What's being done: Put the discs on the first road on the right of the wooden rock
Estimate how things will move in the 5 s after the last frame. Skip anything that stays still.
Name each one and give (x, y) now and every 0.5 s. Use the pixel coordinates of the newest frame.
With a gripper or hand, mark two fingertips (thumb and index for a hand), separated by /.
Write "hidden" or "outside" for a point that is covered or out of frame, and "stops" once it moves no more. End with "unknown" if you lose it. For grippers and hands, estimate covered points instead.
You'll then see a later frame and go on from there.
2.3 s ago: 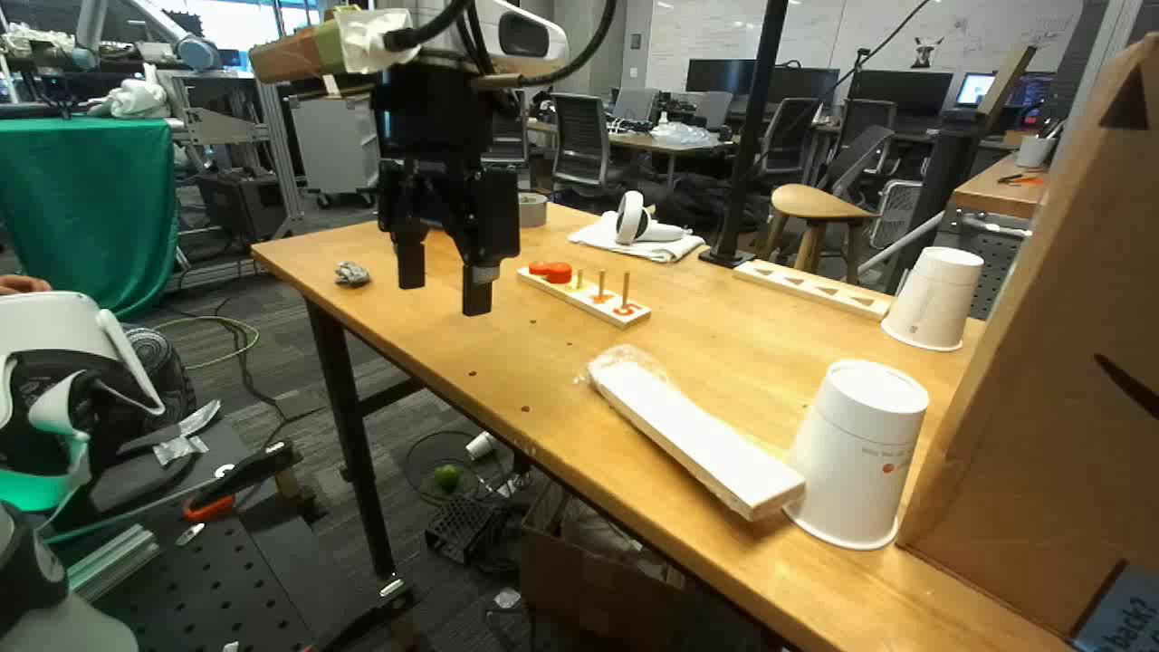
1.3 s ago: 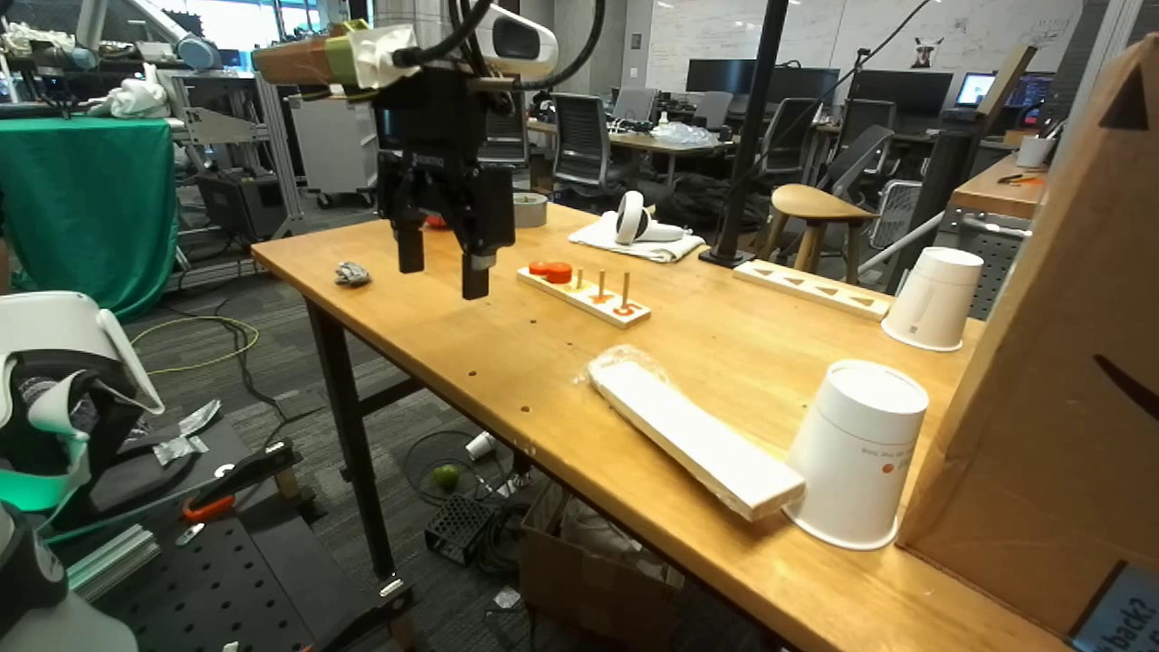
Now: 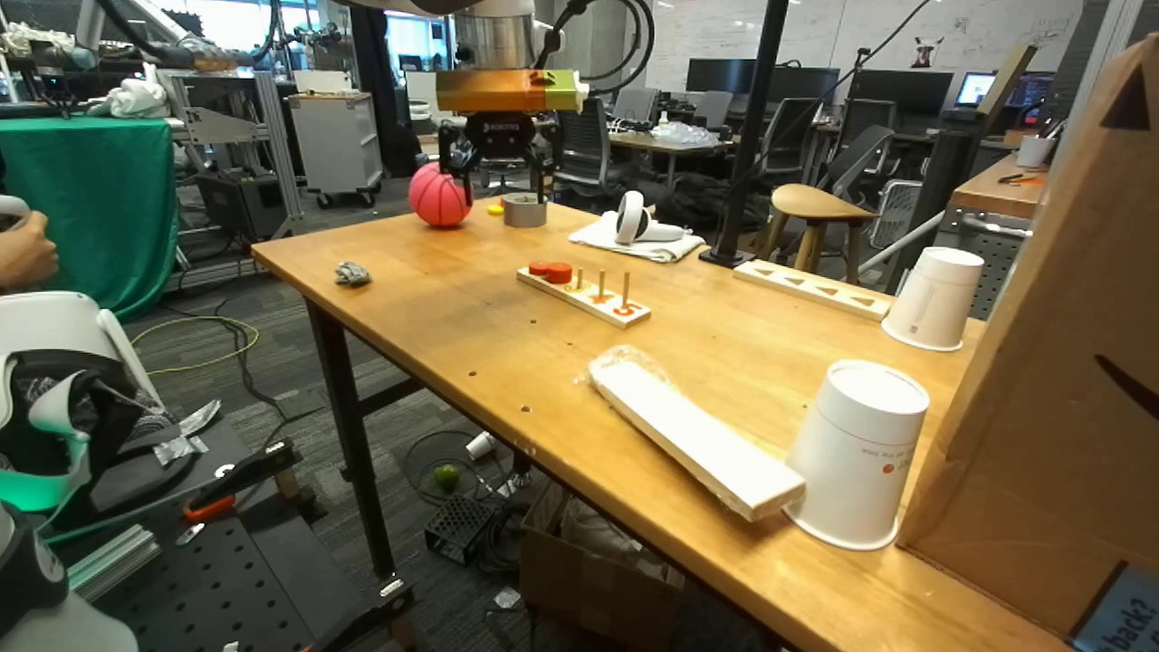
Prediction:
thin orange disc: (540, 268) (540, 268) (540, 268) (540, 268) (540, 268) (540, 268) (540, 268) (538, 268) (544, 255) (581, 225) (612, 228)
human hand: (36, 216)/(47, 221) (61, 252)/(74, 254) (56, 266)/(68, 267) (58, 267)/(71, 268) (63, 277)/(79, 277) (69, 282)/(86, 280) (72, 286)/(89, 284) (66, 274)/(81, 273) outside outside outside
gripper: (538, 201)/(473, 204) (534, 210)/(479, 220) (567, 230)/(528, 245) (566, 237)/(540, 255) (557, 240)/(531, 258) (553, 251)/(527, 268) (549, 262)/(530, 274) (544, 267)/(532, 275) (548, 260)/(536, 268) (583, 218)/(568, 227) (633, 224)/(614, 233)

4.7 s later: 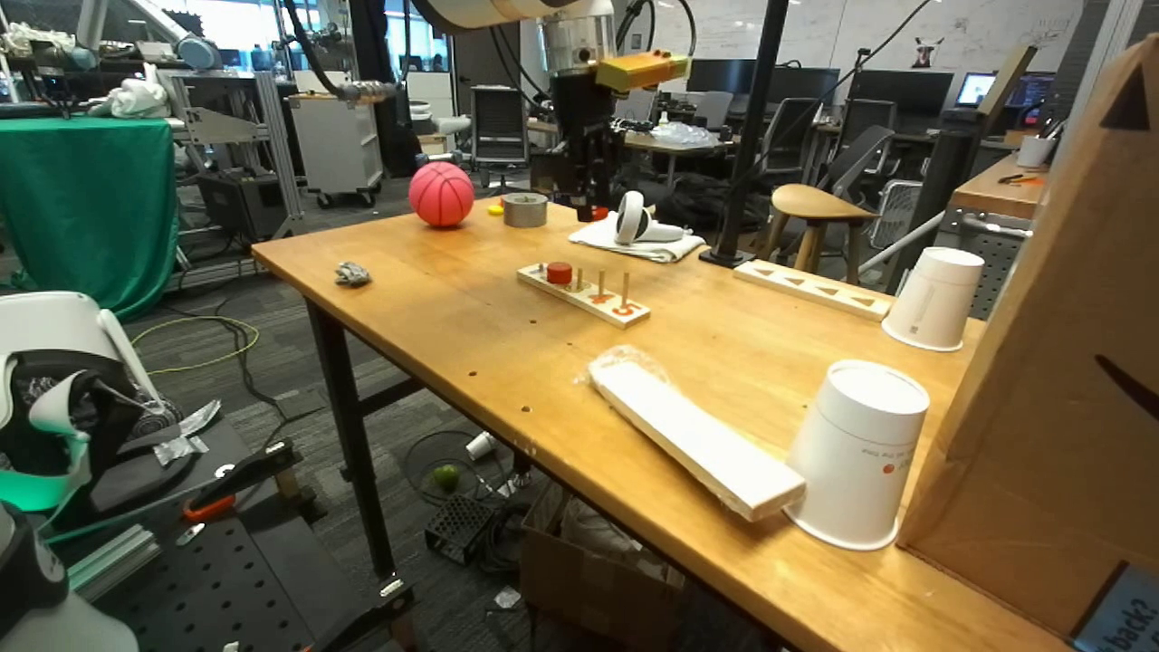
thin orange disc: (596, 214) (620, 235) (624, 255) (626, 266) (634, 270) (633, 294) (632, 304) stops
human hand: outside outside outside outside outside outside outside (16, 255)/(29, 255) (59, 279)/(75, 279) outside (33, 281)/(49, 281)
gripper: (603, 213)/(587, 222) (638, 233)/(618, 243) (632, 256)/(611, 264) (630, 268)/(609, 276) (642, 269)/(622, 277) (646, 280)/(624, 288) (619, 219)/(572, 236) (562, 234)/(514, 249) (560, 241)/(513, 255) (577, 252)/(535, 267) (604, 259)/(563, 274)

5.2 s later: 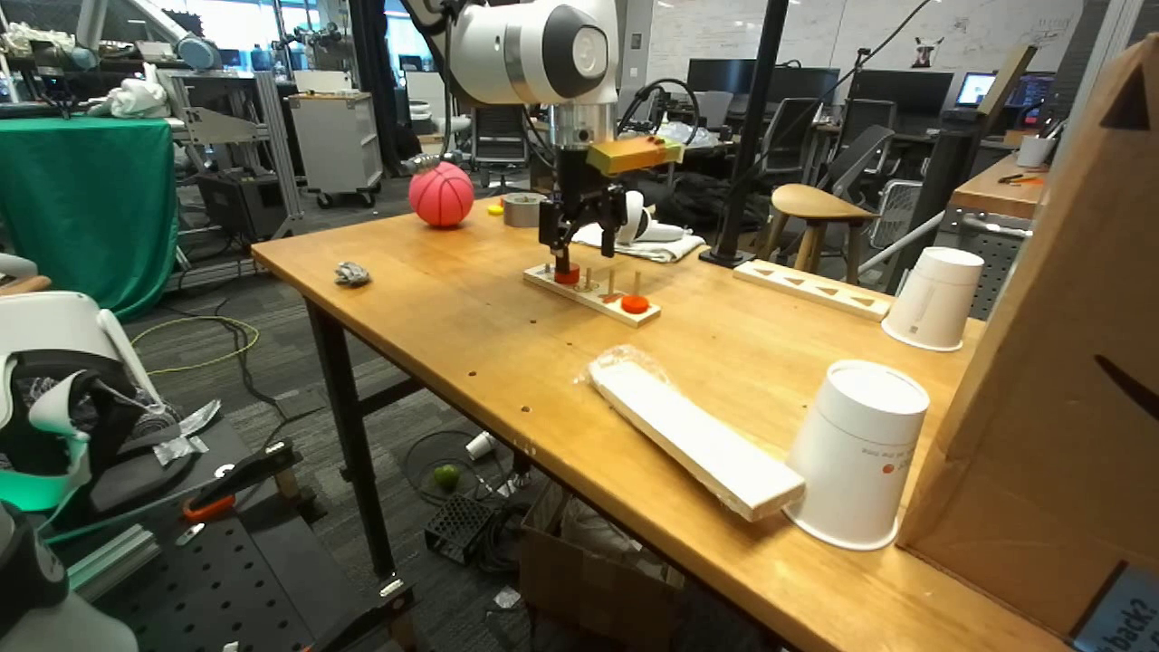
thick orange disc stack: (567, 273) (567, 273) (567, 273) (562, 275) (561, 272) (575, 250) (608, 234) (632, 238) (636, 251) (641, 264) (645, 263)
human hand: (33, 281)/(49, 281) (11, 279)/(23, 279) (9, 277)/(21, 277) (16, 277)/(30, 277) outside outside outside outside outside outside outside
gripper: (606, 257)/(565, 273) (603, 256)/(562, 271) (596, 262)/(552, 277) (578, 272)/(551, 281) (569, 273)/(549, 280) (581, 250)/(561, 257) (622, 227)/(599, 235) (647, 239)/(623, 247) (645, 257)/(620, 264) (651, 264)/(627, 271) (657, 263)/(633, 270)

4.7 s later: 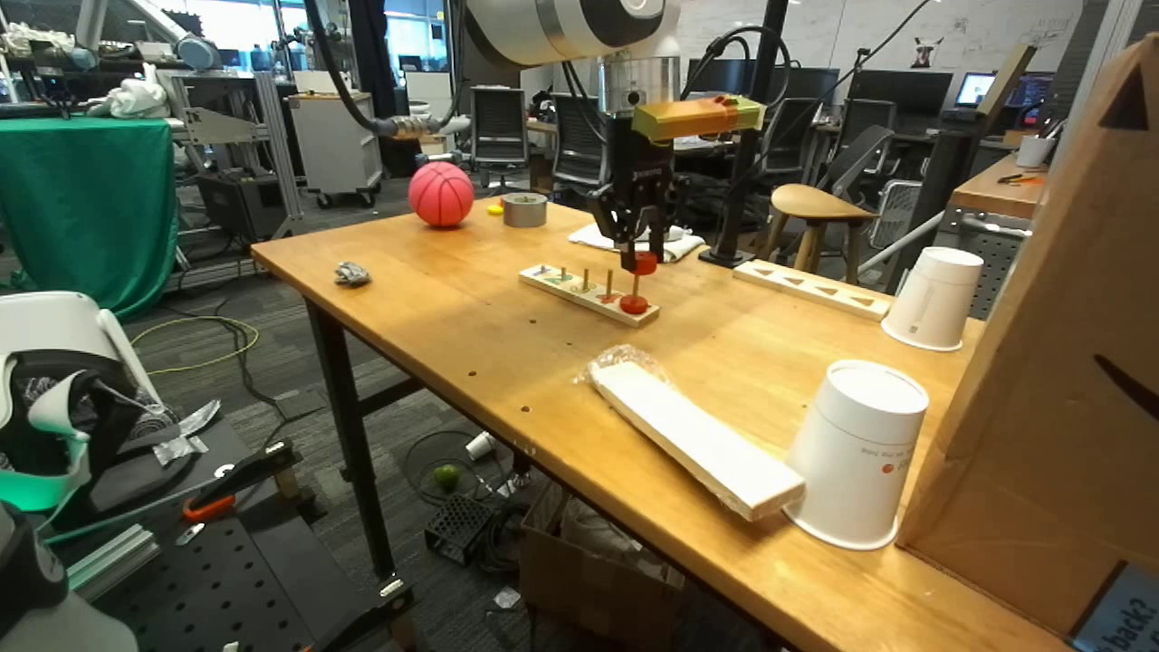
thick orange disc stack: (645, 263) (646, 263) (644, 263) (637, 266) (634, 266) (631, 265) (631, 264) (636, 264) (634, 275) (630, 294) (630, 295)
gripper: (655, 264)/(631, 271) (657, 263)/(633, 270) (656, 264)/(632, 271) (650, 267)/(625, 274) (645, 267)/(620, 274) (642, 266)/(617, 273) (643, 265)/(618, 272) (648, 264)/(623, 271) (648, 274)/(623, 281) (648, 287)/(618, 294) (660, 184)/(602, 201)

